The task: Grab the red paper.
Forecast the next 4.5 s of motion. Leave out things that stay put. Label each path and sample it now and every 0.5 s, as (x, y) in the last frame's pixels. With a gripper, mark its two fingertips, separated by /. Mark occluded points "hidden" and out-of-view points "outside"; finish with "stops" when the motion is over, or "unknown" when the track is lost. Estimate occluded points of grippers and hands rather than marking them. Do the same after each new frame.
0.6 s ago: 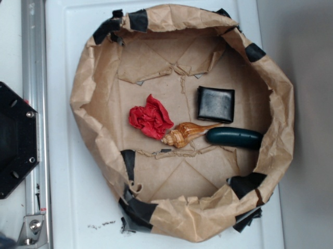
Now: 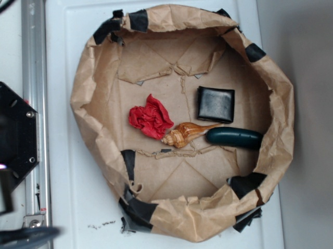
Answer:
crumpled red paper: (151, 118) hidden hidden hidden hidden hidden (153, 112) (158, 113) (166, 114) (174, 116)
black robot gripper: outside outside outside (134, 150)/(152, 86) (139, 135)/(158, 82) (143, 122)/(154, 95) (147, 118)/(153, 102) (153, 119)/(159, 104) (160, 122)/(167, 104) (167, 124)/(174, 105)

